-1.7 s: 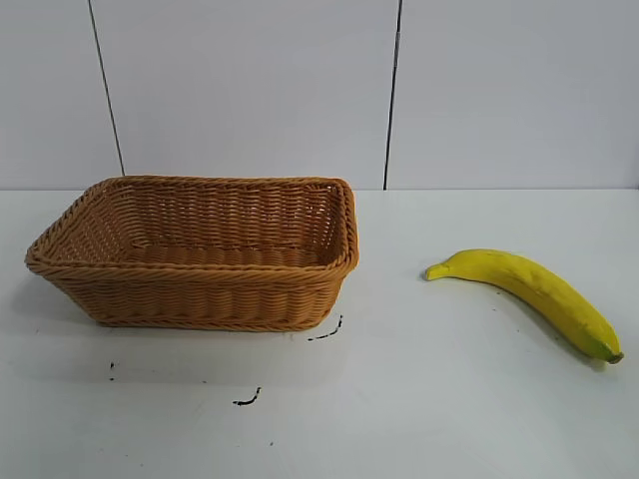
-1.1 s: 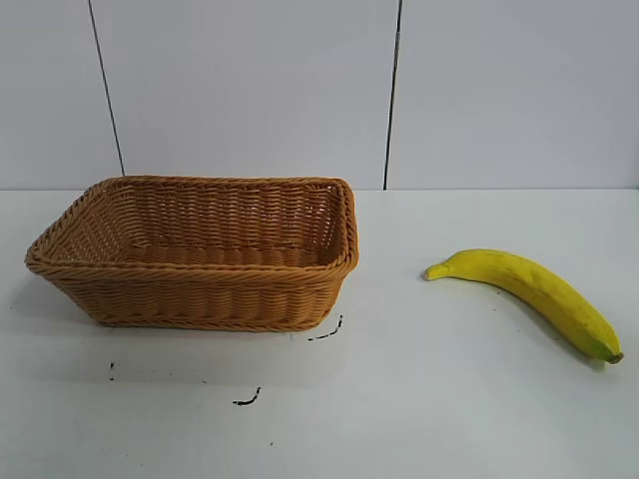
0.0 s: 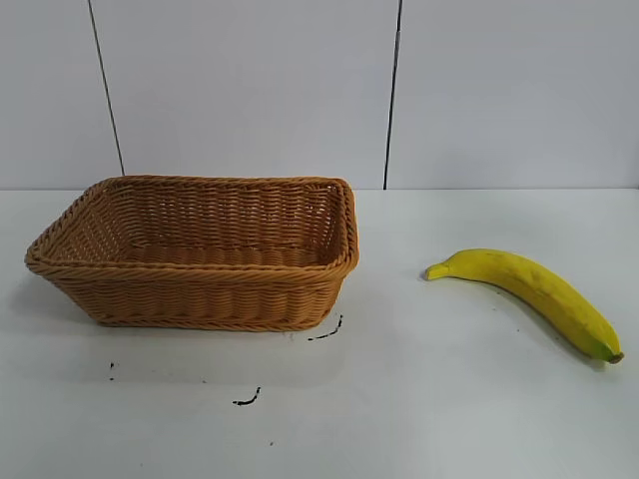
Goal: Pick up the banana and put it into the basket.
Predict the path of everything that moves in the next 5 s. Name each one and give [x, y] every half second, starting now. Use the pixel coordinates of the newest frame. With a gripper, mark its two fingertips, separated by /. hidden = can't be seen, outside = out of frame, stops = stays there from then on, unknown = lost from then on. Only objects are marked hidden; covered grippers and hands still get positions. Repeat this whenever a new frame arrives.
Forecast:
yellow banana: [533, 291] [533, 291] [533, 291] [533, 291] [533, 291] [533, 291] [533, 291] [538, 289] [550, 221] [503, 127] [352, 96]
black robot gripper: outside outside [562, 182]/[629, 158] [541, 229]/[604, 205] [520, 290]/[579, 268] [510, 298]/[570, 274] [505, 306]/[563, 281] [523, 306]/[567, 284] [545, 234]/[579, 215] [499, 141]/[533, 122] [353, 115]/[381, 94]

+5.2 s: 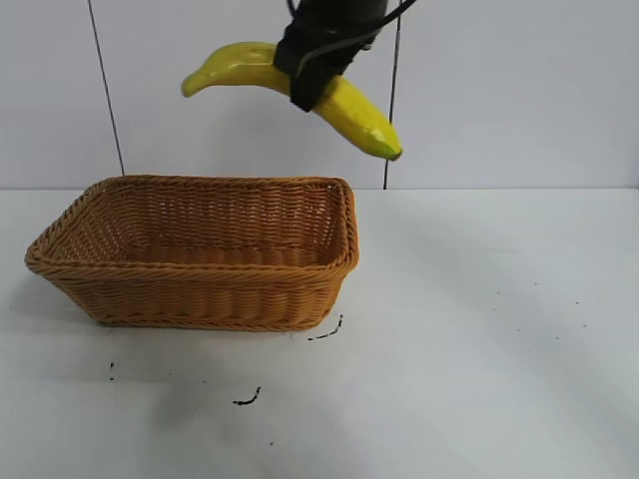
yellow banana: [299, 89] [211, 173] [210, 220] [212, 237] [213, 247] stops
black robot gripper: [303, 110]/[327, 88] [207, 192]/[235, 176] [203, 245]/[233, 226] [203, 202]/[261, 173] [242, 153]/[321, 132] [419, 135]/[495, 126] [491, 135]/[571, 131] outside outside outside outside

